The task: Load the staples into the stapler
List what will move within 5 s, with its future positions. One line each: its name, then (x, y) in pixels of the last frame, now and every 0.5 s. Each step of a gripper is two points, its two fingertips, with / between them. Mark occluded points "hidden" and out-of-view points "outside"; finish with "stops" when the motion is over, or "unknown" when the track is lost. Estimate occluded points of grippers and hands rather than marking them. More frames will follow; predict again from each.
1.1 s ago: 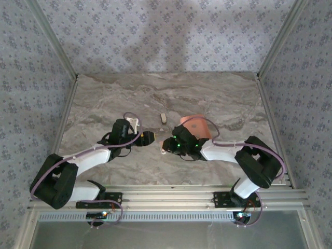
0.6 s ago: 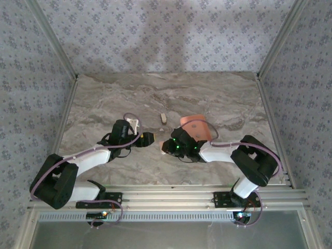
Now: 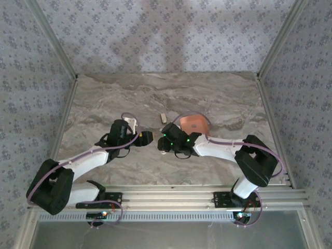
pink stapler: (162, 148) (162, 148) (162, 148) hidden hidden (154, 122) stops
orange plastic tray: (197, 132) (197, 132) (197, 132) (197, 132) (197, 132) (197, 132) (197, 132) (193, 128) (189, 122) (187, 119) (187, 119)
robot's left gripper: (143, 135)/(153, 135) (132, 135)/(144, 133) (131, 137)/(142, 135) (126, 137)/(137, 134) (122, 136)/(134, 132) (121, 136)/(133, 133) (121, 136)/(133, 133) (121, 136)/(133, 133) (118, 133)/(131, 129) (98, 126)/(115, 120) (83, 125)/(102, 118)
robot's right gripper: (161, 145)/(168, 146) (159, 149)/(167, 148) (161, 149)/(165, 149) (156, 133)/(159, 132) (154, 124)/(158, 123) (152, 124)/(158, 122) (165, 118)/(176, 116) (175, 124)/(186, 123) (168, 116)/(179, 115) (170, 105)/(182, 104) (207, 107)/(226, 109)

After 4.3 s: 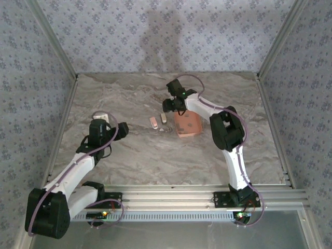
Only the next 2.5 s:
robot's left gripper: (110, 129)/(124, 125) (83, 124)/(101, 115) (86, 126)/(105, 122) (89, 123)/(106, 120) stops
robot's right gripper: (167, 108)/(177, 107) (188, 100)/(206, 99) (226, 118)/(244, 122) (233, 123)/(252, 129) (224, 118)/(241, 120) (223, 118)/(241, 120)

